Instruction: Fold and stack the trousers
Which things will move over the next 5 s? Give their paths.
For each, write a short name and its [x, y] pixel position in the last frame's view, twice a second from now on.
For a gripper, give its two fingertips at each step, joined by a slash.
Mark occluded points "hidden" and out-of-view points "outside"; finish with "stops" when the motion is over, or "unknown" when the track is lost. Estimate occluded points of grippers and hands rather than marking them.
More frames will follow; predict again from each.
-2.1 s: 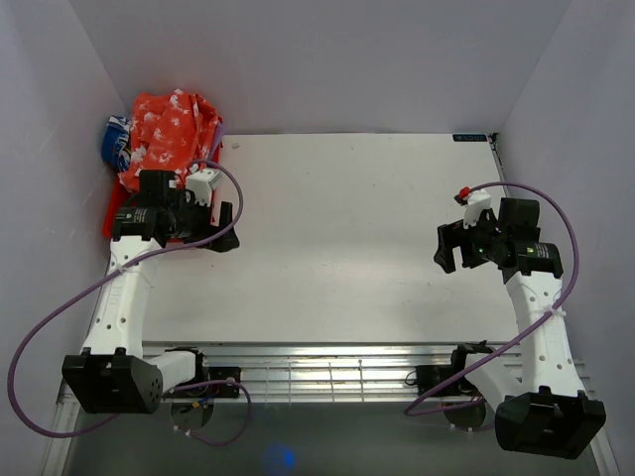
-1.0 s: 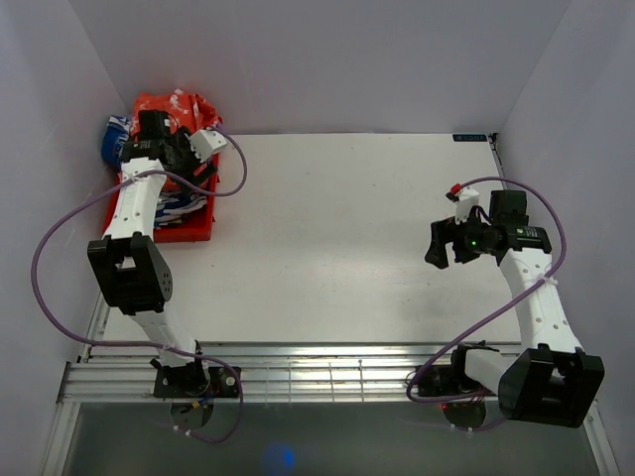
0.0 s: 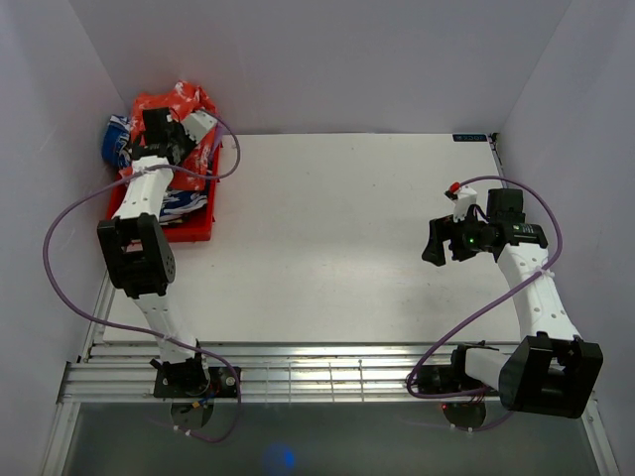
red and white trousers: [175, 137] [193, 111] [283, 171] [355, 232] [350, 241] [353, 243] [361, 238] [365, 247] [367, 247] [365, 247] [358, 251]
robot's left gripper: [177, 150]/[178, 151] [159, 50]/[161, 51] [263, 25]/[265, 27] [338, 181]/[341, 186] [259, 139]/[282, 145] [324, 219]/[336, 242] [361, 262]/[367, 282] [373, 256]/[382, 277] [402, 260]/[412, 281] [379, 252]/[379, 252] [288, 238]/[288, 238]
robot's right gripper: [423, 255]/[448, 247] [425, 236]/[451, 226] [414, 216]/[437, 205] [424, 229]/[449, 216] [405, 218]/[428, 207] [383, 215]/[399, 212] [435, 220]/[436, 220] [447, 256]/[447, 256] [456, 262]/[456, 262] [463, 264]/[464, 264] [470, 265]/[470, 265]

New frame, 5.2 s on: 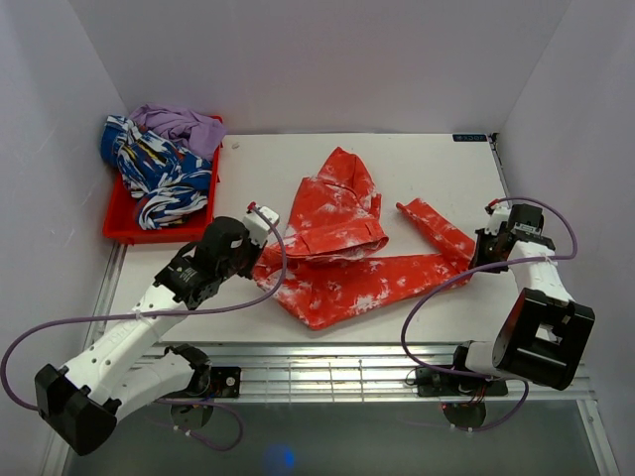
red and white trousers: [355, 252] [359, 254] [363, 256] [363, 256] [362, 255] [359, 254] [356, 253] [349, 253] [335, 255] [331, 259] [331, 263]
robot's left gripper: [256, 252]/[256, 252] [228, 249]/[255, 272] [328, 241]/[340, 274] [369, 259]/[382, 282] [362, 263]/[371, 275] [360, 264]/[360, 264] [357, 260]/[357, 260] [286, 212]/[286, 212] [234, 221]/[234, 221] [188, 214]/[212, 212] [184, 192]/[211, 193]
robot's right gripper: [472, 267]/[473, 267] [462, 232]/[493, 228] [427, 212]/[446, 211] [441, 209]/[457, 213] [443, 231]/[452, 233] [448, 245]/[454, 245] [441, 232]/[455, 231] [407, 247]/[421, 239] [471, 227]/[471, 227] [487, 261]/[516, 255] [450, 248]/[464, 241]

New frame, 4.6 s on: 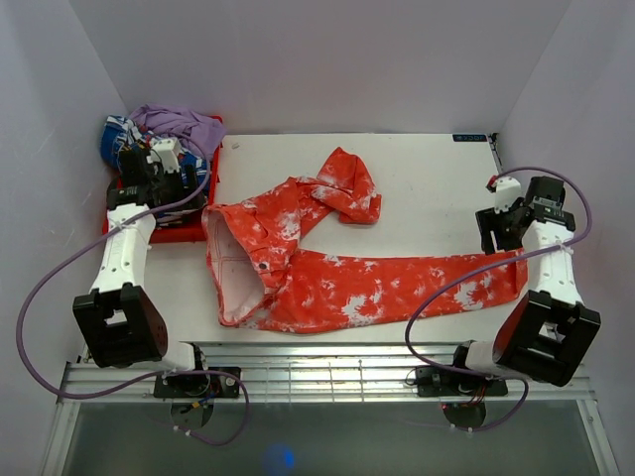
red and white trousers: [333, 259] [330, 265] [333, 265] [334, 266] [335, 262] [335, 263] [335, 269] [335, 269] [335, 269] [338, 267] [346, 270]
robot's left gripper: [179, 201]/[205, 199] [194, 220]/[218, 220] [217, 226]/[239, 233] [239, 227]/[260, 235] [248, 242]/[250, 243] [245, 239]/[245, 239] [241, 233]/[250, 237] [245, 229]/[264, 238] [248, 227]/[267, 235] stops
robot's right gripper: [483, 248]/[508, 241] [440, 253]/[451, 247] [411, 200]/[423, 194] [359, 177]/[375, 174] [400, 177]/[400, 177] [455, 185]/[456, 185] [469, 196]/[493, 194] [479, 221]/[491, 200] [470, 222]/[476, 197] [482, 199]/[482, 198] [521, 214]/[520, 213]

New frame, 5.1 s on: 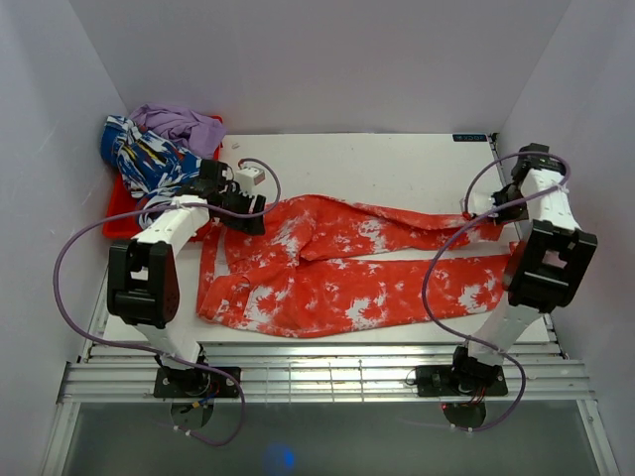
red and white trousers: [347, 271] [347, 271] [347, 270] [347, 248] stops
robot's left gripper: [246, 224]/[264, 232] [230, 212]/[252, 220] [226, 216]/[241, 228] [237, 185]/[240, 188] [237, 171]/[260, 185] [251, 189]/[272, 201] [250, 207]/[271, 216] [246, 208]/[268, 216] [234, 208]/[257, 215] [230, 208]/[254, 216] [206, 214]/[231, 222]
robot's right gripper: [515, 219]/[514, 218] [487, 208]/[481, 184] [475, 206]/[482, 178] [454, 258]/[461, 244] [471, 230]/[485, 212] [482, 201]/[486, 174] [490, 215]/[496, 194] [487, 228]/[497, 205] [499, 211]/[500, 210] [520, 255]/[527, 229] [497, 255]/[511, 228]

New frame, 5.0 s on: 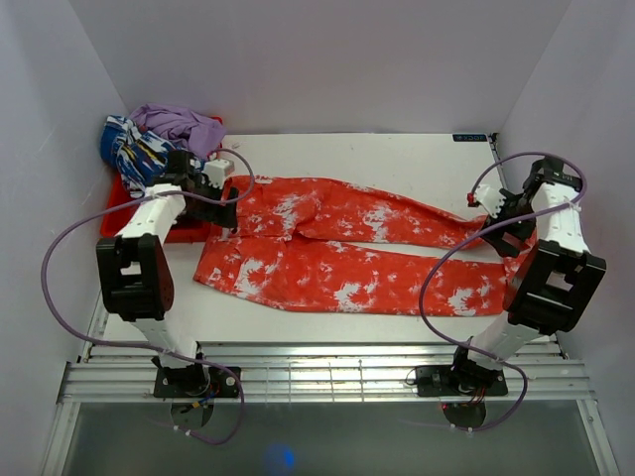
red and white trousers: [347, 251] [347, 251] [347, 251] [347, 251] [347, 251] [347, 251] [354, 263] [357, 271] stops
red plastic bin: [163, 185] [163, 185] [163, 185] [163, 185] [163, 185] [169, 193] [188, 199] [207, 176] [204, 159] stops
blue patterned garment: [156, 171] [156, 171] [156, 171] [156, 171] [156, 171] [158, 173] [182, 170] [206, 149] [206, 132] stops
purple garment: [183, 131] [183, 131] [183, 131] [183, 131] [183, 131] [202, 143] [238, 162] [257, 161] [254, 148] stops
robot's left gripper: [211, 216]/[235, 225] [147, 232]/[174, 231] [142, 245]/[165, 238] [181, 168]/[204, 169] [205, 188]/[219, 188] [208, 204]/[213, 206] [205, 236]/[208, 241] [195, 201]/[195, 206] [186, 186]/[187, 191] [183, 185]/[187, 192] [176, 183]/[184, 195]
robot's right gripper: [501, 254]/[514, 227] [474, 263]/[488, 242] [471, 265]/[485, 245] [464, 257]/[479, 238] [458, 259]/[472, 241] [454, 257]/[469, 240] [451, 257]/[465, 239] [450, 258]/[464, 240] [450, 253]/[463, 236] stops

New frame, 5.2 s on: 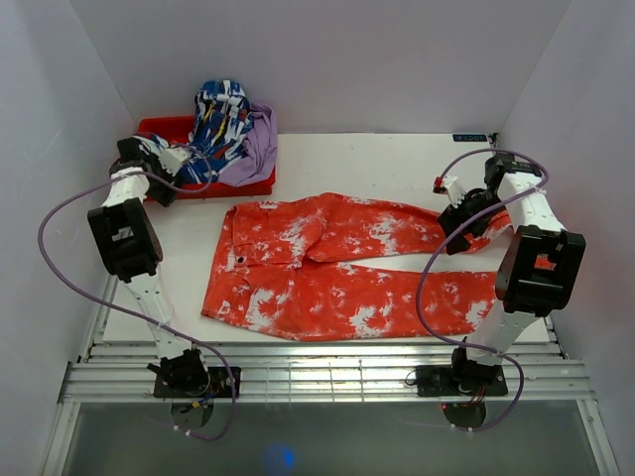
red and white trousers: [357, 271] [357, 271] [357, 271] [357, 271] [357, 271] [357, 271] [357, 271] [353, 270] [339, 268] [321, 265] [313, 265]
robot's left gripper: [154, 185]/[173, 200] [168, 190]/[194, 201] [222, 239]/[243, 239] [229, 239]/[232, 239] [234, 237]/[243, 235] [230, 243]/[237, 239] [236, 251]/[240, 248] [228, 239]/[228, 239] [199, 242]/[199, 242] [172, 240]/[176, 239] [147, 232]/[169, 231]
robot's right gripper: [448, 252]/[462, 234] [447, 258]/[461, 241] [447, 259]/[462, 242] [448, 260]/[464, 243] [448, 259]/[464, 242] [449, 259]/[464, 242] [449, 259]/[464, 242] [449, 261]/[464, 244] [449, 261]/[464, 244] [451, 267]/[467, 250] [506, 277]/[521, 256]

